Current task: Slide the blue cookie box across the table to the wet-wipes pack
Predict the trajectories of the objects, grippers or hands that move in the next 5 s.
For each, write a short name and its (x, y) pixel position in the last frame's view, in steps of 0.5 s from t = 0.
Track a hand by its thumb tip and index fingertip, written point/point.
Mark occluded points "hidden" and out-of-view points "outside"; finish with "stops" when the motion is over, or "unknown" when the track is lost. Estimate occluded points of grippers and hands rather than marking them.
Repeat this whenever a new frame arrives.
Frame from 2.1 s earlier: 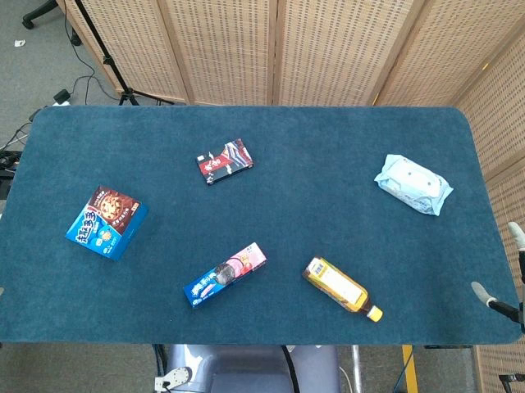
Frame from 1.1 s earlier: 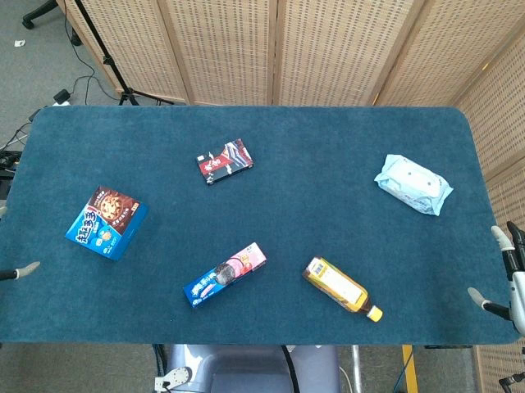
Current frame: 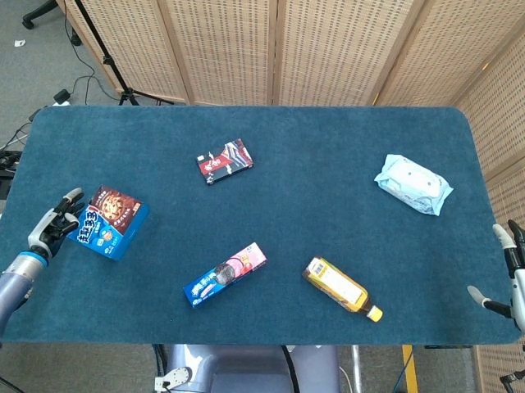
blue cookie box: (108, 223) (127, 223) (157, 226) (181, 230) (191, 233) (189, 233) (189, 233) (191, 233) (201, 230) (212, 227) (215, 226)
left robot hand: (78, 223)/(81, 190) (98, 220)/(100, 187) (130, 214)/(134, 185) (157, 210)/(162, 182) (170, 209)/(172, 176) (149, 234)/(152, 185) (139, 254)/(154, 200) (147, 254)/(171, 206) (163, 240)/(190, 192) (173, 232)/(199, 185) (171, 232)/(198, 186)

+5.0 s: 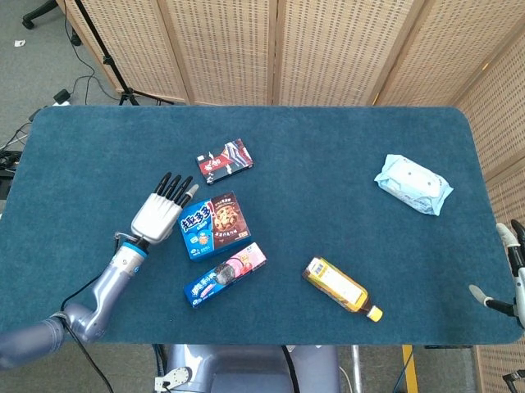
blue cookie box: (215, 226) (217, 225) (227, 218) (240, 209) (252, 203) stops
left robot hand: (171, 232)/(198, 186) (186, 242)/(212, 204) (202, 234)/(228, 196) (217, 224)/(242, 187) (230, 220)/(253, 184) (186, 218)/(208, 169) (83, 235)/(81, 176) (18, 272)/(0, 217) (11, 271)/(0, 216) (14, 269)/(0, 214) (14, 267)/(0, 213)
right robot hand: (471, 287)/(498, 224) (471, 287)/(498, 224) (470, 286)/(497, 224) (469, 286)/(496, 224) (469, 286)/(497, 224) (466, 285)/(491, 223) (448, 267)/(461, 210) (395, 220)/(374, 189) (298, 211)/(269, 193) (235, 216)/(209, 195) (225, 221)/(200, 201)

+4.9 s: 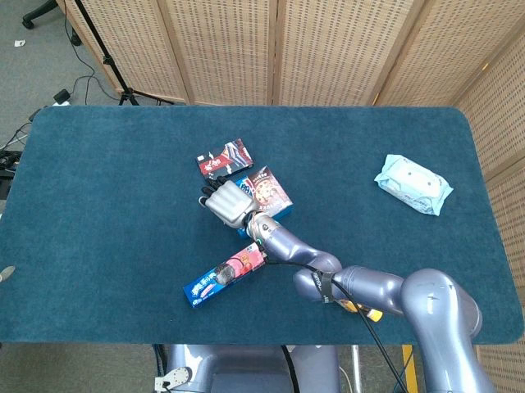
blue cookie box: (254, 201) (254, 201) (256, 202) (297, 214) (299, 215) (299, 215) (299, 215) (302, 215) (315, 215) (334, 219) (350, 225)
left robot hand: (14, 268)/(0, 213) (13, 266)/(0, 211) (14, 266)/(0, 211) (17, 267)/(0, 211) (22, 269)/(0, 211) (25, 269)/(0, 211) stops
right robot hand: (226, 221)/(200, 201) (221, 222)/(199, 204) (232, 214)/(212, 195) (255, 210)/(240, 194) (272, 206)/(258, 188) (265, 237)/(243, 223) (263, 269)/(242, 259) (270, 245)/(249, 232) (288, 233)/(269, 218) (305, 225)/(288, 211) (324, 223)/(307, 209)

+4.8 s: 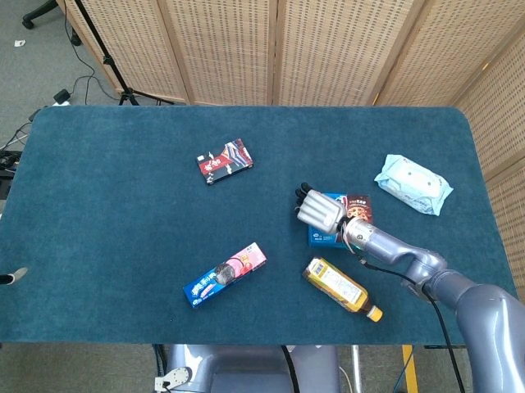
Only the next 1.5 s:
blue cookie box: (340, 221) (365, 230) (371, 232) (377, 233)
right robot hand: (313, 223)/(296, 210) (340, 223)/(324, 207) (348, 217)/(327, 197) (354, 213)/(330, 189)

